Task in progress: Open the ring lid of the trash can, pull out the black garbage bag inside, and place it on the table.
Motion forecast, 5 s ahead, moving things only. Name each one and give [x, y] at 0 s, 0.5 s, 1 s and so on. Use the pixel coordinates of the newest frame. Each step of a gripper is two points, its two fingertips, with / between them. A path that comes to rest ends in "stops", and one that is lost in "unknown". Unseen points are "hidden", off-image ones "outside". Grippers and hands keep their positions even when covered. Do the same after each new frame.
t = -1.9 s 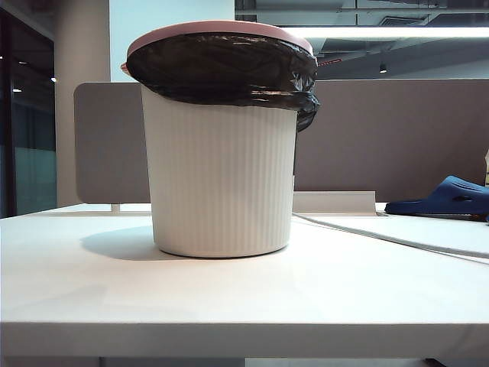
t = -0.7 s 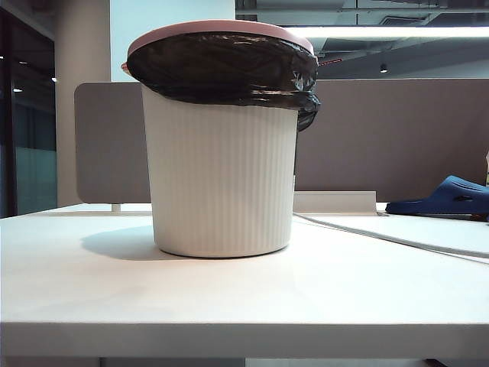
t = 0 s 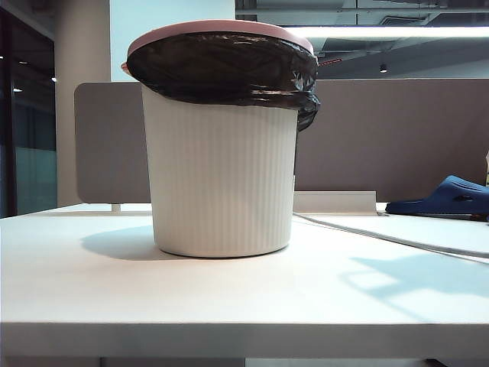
pink ring lid: [220, 50] [220, 50] [220, 50] [220, 50] [220, 49] [219, 44] [218, 39] [219, 44] [219, 48] stops
robot's right gripper: outside outside [324, 32]/[326, 53] [313, 34]/[315, 59] [303, 31]/[305, 58] [303, 27]/[305, 55] [302, 13]/[303, 41] outside/[303, 10] outside/[302, 11] [308, 23]/[310, 50] [308, 41]/[312, 67]

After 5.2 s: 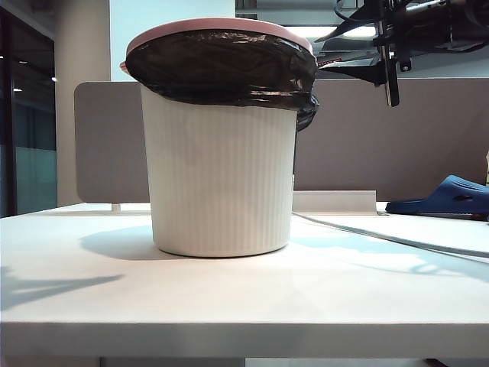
pink ring lid: [219, 48] [219, 48] [216, 48] [215, 46] [214, 42] [213, 37] [211, 25] [209, 19] [207, 14] [202, 4] [201, 3]
robot's right gripper: [308, 41]/[312, 67] [306, 39]/[309, 65] [299, 36]/[302, 63] [298, 31]/[301, 58] [295, 18]/[296, 46] [292, 9]/[293, 38] outside/[291, 8] outside outside outside outside

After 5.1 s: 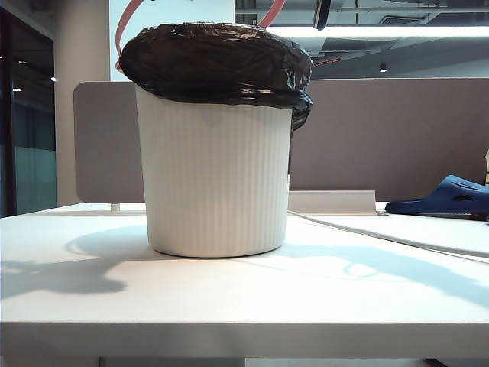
pink ring lid: [201, 2] [184, 2] [170, 2] [148, 2] [115, 5] [71, 12] [67, 12] stops

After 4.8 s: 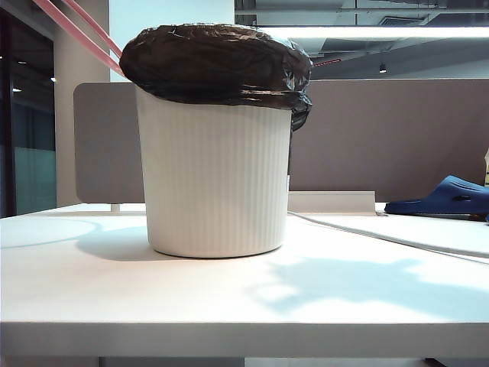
robot's left gripper: outside outside [89, 16]/outside [130, 76]/[153, 27] [144, 87]/[165, 39] [145, 94]/[166, 48] [143, 98]/[163, 53] [145, 103]/[164, 57] [140, 102]/[159, 57] [142, 97]/[156, 63] [146, 85]/[150, 75]

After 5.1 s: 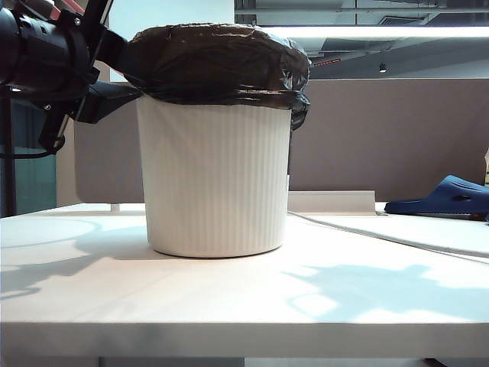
robot's left gripper: [145, 87]/[151, 74] [148, 80]/[148, 78] [154, 62]/[155, 60] [166, 57]/[167, 55] [181, 68]/[188, 33] [180, 93]/[189, 60] [162, 96]/[173, 66] [158, 85]/[169, 55] [153, 87]/[165, 58] [164, 84]/[175, 57] [170, 83]/[171, 80]

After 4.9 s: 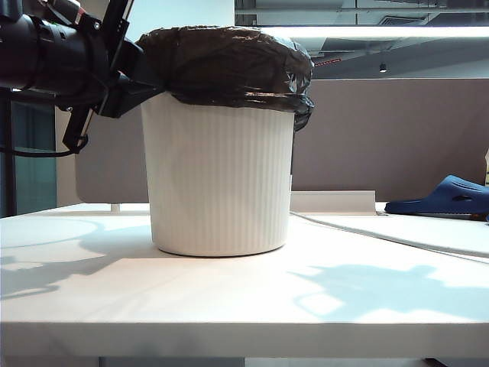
black garbage bag: [223, 69] [225, 67] [228, 61] [231, 55] [235, 50] [236, 49] [236, 48] [234, 46] [233, 39] [235, 29] [236, 18]
robot's left gripper: [170, 81]/[171, 79] [178, 81]/[179, 78] [185, 59]/[186, 56] [173, 9]/[173, 6] [181, 7]/[181, 3] [179, 0]/outside outside outside outside outside outside
robot's right gripper: outside outside outside outside/[355, 16] [310, 47]/[328, 81] [293, 68]/[307, 108] [282, 70]/[292, 110] [273, 92]/[277, 106] [276, 85]/[277, 86] [299, 45]/[299, 46] [306, 12]/[306, 13]

